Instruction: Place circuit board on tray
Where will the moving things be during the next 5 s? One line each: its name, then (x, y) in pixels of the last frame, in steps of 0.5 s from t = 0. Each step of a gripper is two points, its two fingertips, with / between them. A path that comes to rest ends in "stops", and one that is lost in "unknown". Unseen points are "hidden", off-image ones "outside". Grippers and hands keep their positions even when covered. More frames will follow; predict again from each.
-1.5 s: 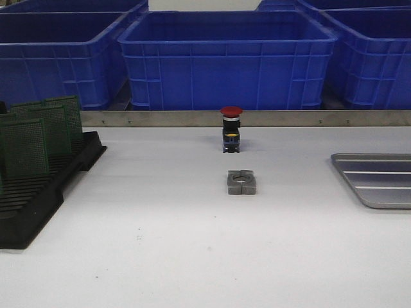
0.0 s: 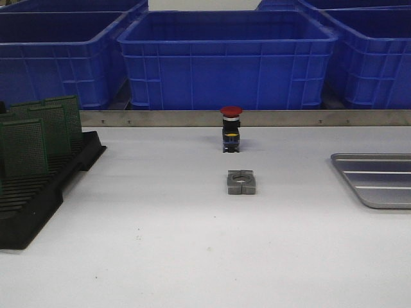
green perforated circuit board: (1, 180) (1, 180) hidden hidden hidden (174, 107) (198, 113) stops
robot's left gripper: outside outside outside outside (64, 126)/(63, 126) (180, 107)/(180, 107) (207, 112)/(207, 112) stops
robot's right gripper: outside outside outside outside outside outside outside outside outside (274, 142)/(302, 121) (204, 140)/(231, 120)

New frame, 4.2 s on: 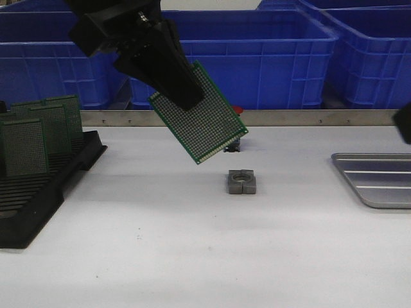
green perforated circuit board: (198, 113) (198, 113) (198, 113) (246, 114) (294, 116) (342, 117) (362, 149) (382, 181) stops
robot's left gripper: (207, 112)/(207, 112) (207, 112)/(207, 112) (207, 112)/(207, 112) (206, 112)/(205, 112) (210, 98)/(203, 113) (187, 65)/(183, 78) (187, 65)/(184, 77) (166, 72)/(158, 89) (69, 83)/(54, 102) (54, 124)/(45, 140) (50, 150)/(45, 158)
robot's right gripper: (397, 142)/outside (229, 143)/(256, 121) (205, 146)/(225, 131) (211, 141)/(215, 137) (222, 147)/(223, 147) (355, 143)/(356, 143) outside (399, 162)/outside (402, 151)/outside (399, 148)/outside (398, 147)/outside

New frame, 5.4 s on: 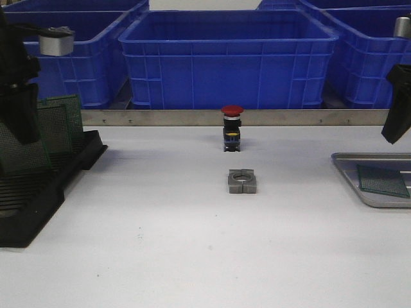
green perforated circuit board: (22, 146) (82, 121) (142, 96) (202, 71) (215, 64) (217, 66) (279, 82) (355, 112) (375, 160) (373, 182) (373, 182)
robot's left gripper: (43, 149)/(43, 150) (98, 92)/(98, 92) (182, 85)/(181, 86) (223, 66)/(223, 66) (234, 55)/(234, 55) (234, 54)/(234, 57) (205, 22)/(207, 26) (204, 22)/(207, 26) (204, 22)/(207, 26) (196, 11)/(199, 12) outside
robot's right gripper: (398, 147)/outside (356, 95)/(388, 100) (265, 92)/(280, 85) (220, 100)/(231, 85) (205, 90)/(211, 87) (204, 93)/(204, 93) (259, 100)/(259, 100) (359, 147)/(360, 147) (371, 157)/(394, 169) (407, 130)/outside outside

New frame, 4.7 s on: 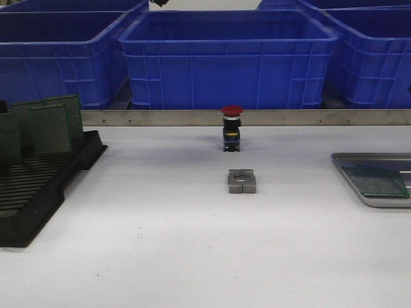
robot's left gripper: (177, 6)/(178, 6) outside outside outside outside outside outside outside outside stops
robot's right gripper: outside (384, 24)/(384, 24) outside outside outside outside outside outside outside outside outside

